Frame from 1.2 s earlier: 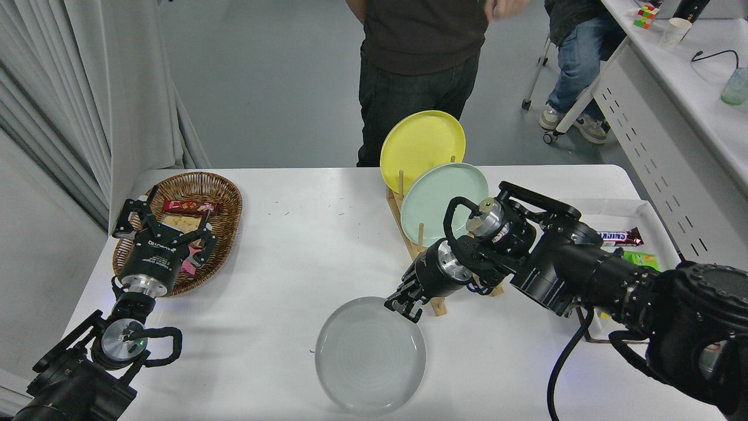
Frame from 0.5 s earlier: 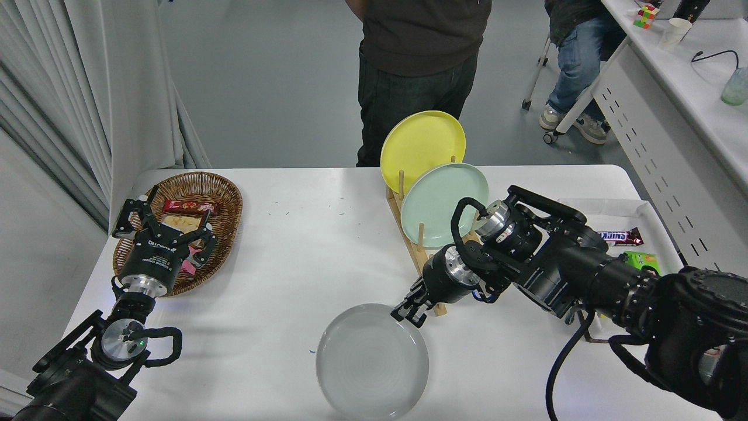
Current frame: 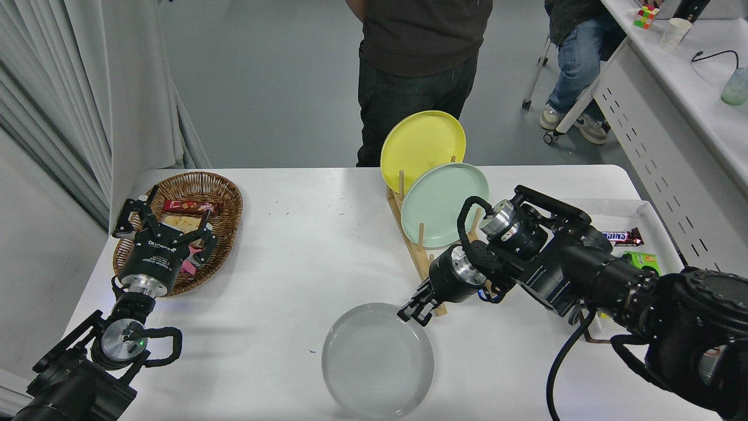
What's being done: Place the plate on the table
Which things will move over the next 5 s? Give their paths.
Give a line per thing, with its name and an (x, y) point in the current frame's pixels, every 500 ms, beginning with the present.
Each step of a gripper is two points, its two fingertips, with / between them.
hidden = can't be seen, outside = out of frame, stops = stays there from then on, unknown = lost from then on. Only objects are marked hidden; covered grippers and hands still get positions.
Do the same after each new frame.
grey plate: (378, 361) (389, 357) (391, 356) (397, 356) (401, 355) (398, 351) (398, 352) (393, 358) stops
robot's right gripper: (406, 317)/(406, 317) (418, 313)/(418, 313) (420, 312)/(420, 312) (426, 312)/(426, 312) (425, 311)/(425, 311) (419, 304)/(419, 304) (421, 300)/(418, 304) (421, 299)/(418, 305) (425, 276)/(412, 315) (414, 277)/(403, 318) (387, 274)/(381, 318)

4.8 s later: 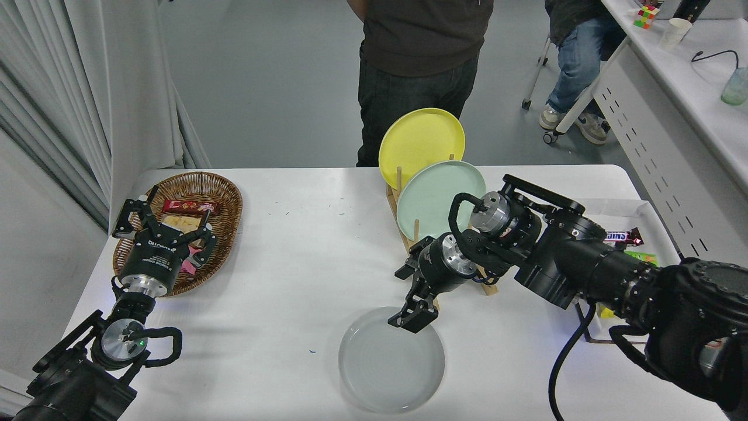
robot's right gripper: (399, 277)/(391, 320) (364, 275)/(361, 323) (345, 258)/(348, 311) (358, 189)/(368, 249) (374, 110)/(388, 182) (429, 24)/(426, 111) outside/(482, 66) outside/(539, 60) (600, 80)/(563, 131) (594, 147)/(560, 189) (613, 176)/(570, 205)

